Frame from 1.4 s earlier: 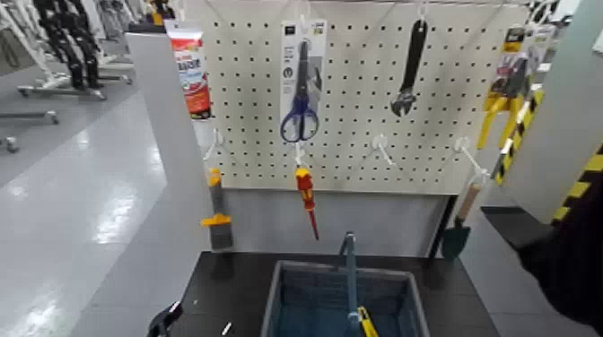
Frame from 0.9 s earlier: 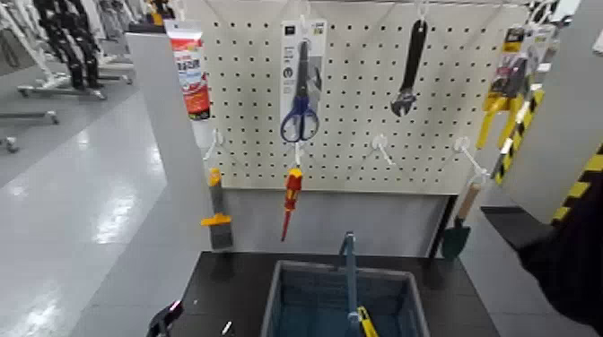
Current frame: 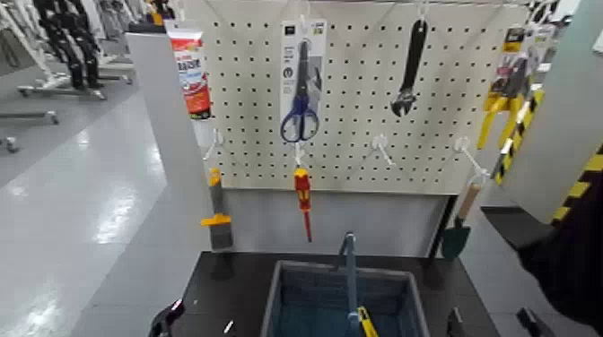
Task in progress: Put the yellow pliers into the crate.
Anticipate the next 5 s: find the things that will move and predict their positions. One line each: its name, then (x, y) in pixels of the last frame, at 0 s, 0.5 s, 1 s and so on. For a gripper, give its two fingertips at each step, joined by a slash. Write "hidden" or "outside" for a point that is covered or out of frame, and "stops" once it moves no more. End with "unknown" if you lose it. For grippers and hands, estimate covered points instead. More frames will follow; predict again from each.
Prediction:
yellow pliers in packaging: (510, 84) (510, 84) (510, 84) (510, 84) (510, 84) (510, 84) (510, 84) (510, 82) (512, 79) (513, 76) (514, 69)
robot's left gripper: (184, 307)/(233, 328) (184, 307)/(234, 328) (185, 306)/(235, 327) (188, 303)/(237, 324) (190, 300)/(239, 321) (192, 298)/(241, 320) (194, 296)/(242, 318) stops
robot's right gripper: (454, 318)/(523, 315) (491, 283)/(559, 280) (534, 240)/(601, 235) (559, 188)/outside (556, 139)/outside (540, 114)/(576, 98) (521, 100)/(544, 84) (505, 96)/(520, 81) (494, 86)/(500, 81) (495, 81)/(497, 79) (498, 70)/(500, 69)

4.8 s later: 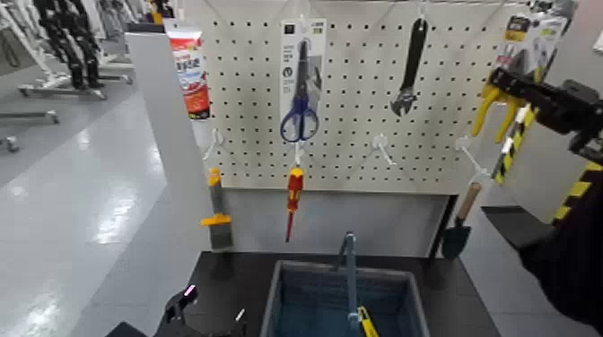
yellow pliers in packaging: (514, 73) (514, 62) (486, 84) (442, 134) (406, 190) (387, 228) (368, 267) (349, 305) (329, 311) (309, 317) (309, 317)
robot's right gripper: (496, 77)/(498, 75) (503, 59)/(505, 57) (470, 79)/(472, 76) (420, 136)/(421, 134) (391, 189)/(393, 187) (375, 234)/(377, 232) (369, 267)/(370, 265) (364, 287)/(372, 280) (371, 292)/(388, 274) (386, 277)/(418, 261) (408, 296)/(457, 287)

